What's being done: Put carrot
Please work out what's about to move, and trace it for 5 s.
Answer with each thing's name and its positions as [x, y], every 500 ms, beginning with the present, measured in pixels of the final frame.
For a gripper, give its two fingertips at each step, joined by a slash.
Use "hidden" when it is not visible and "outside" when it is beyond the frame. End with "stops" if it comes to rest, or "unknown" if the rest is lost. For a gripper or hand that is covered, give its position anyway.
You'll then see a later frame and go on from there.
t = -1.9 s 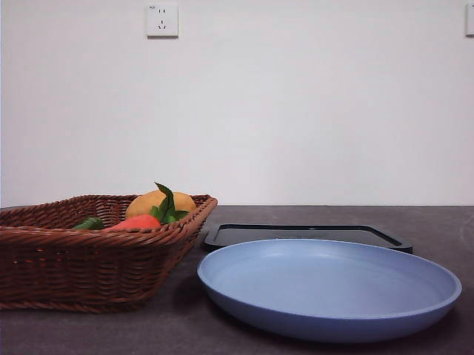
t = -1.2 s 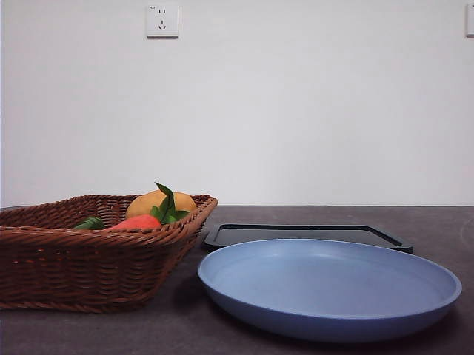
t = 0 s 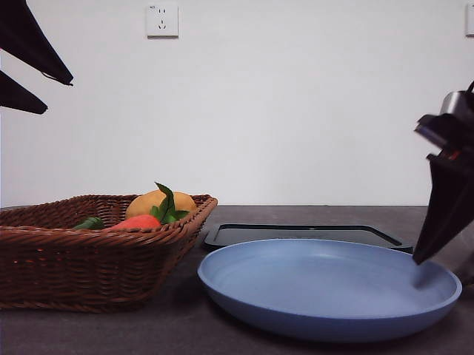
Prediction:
blue plate: [329, 288] [331, 267] [335, 213] [342, 200] [343, 200] [343, 200] [350, 214] [363, 230] [358, 195] [304, 215] [303, 226]
carrot with green leaves: [138, 225] [138, 225] [138, 225] [138, 225] [140, 225] [163, 99] [260, 144] [345, 192] [369, 180] [311, 207] [310, 217]
left gripper: [71, 81]/[45, 110] [77, 87]/[43, 117] [116, 151]/[81, 163] [141, 227]/[110, 230] [135, 240]/[124, 239] [184, 102]/[161, 102] [283, 149]/[259, 147] [346, 173]/[320, 174] [334, 76]/[304, 92] [305, 0]/[277, 22] [289, 11]/[263, 27]
right gripper: [416, 262]/[463, 286] [424, 265]/[444, 280] [428, 220]/[440, 233] [434, 208]/[445, 220] [435, 209]/[446, 220] [435, 209]/[446, 221] [445, 219]/[457, 231] [460, 229]/[467, 241] [446, 188]/[455, 197] [365, 209]/[370, 213] [352, 212]/[374, 223]

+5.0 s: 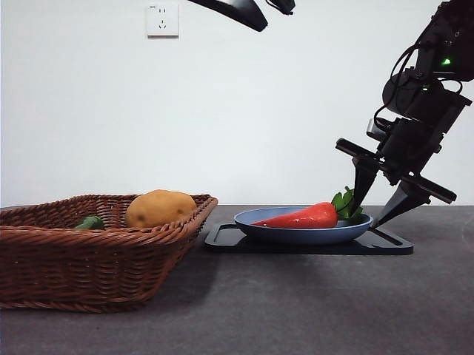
left gripper: [290, 12]/[264, 28] [244, 3]/[224, 6] [129, 20]/[118, 24] [36, 42]/[32, 46] [21, 72]/[18, 78] outside outside outside outside outside outside
right gripper: [350, 215]/[373, 226] [386, 148]/[397, 152] [393, 92]/[399, 95] [400, 60]/[404, 63] [407, 99]/[411, 104] [407, 99]/[411, 104] [407, 99]/[411, 104] [421, 72]/[425, 77] [458, 1]/[462, 4] outside outside

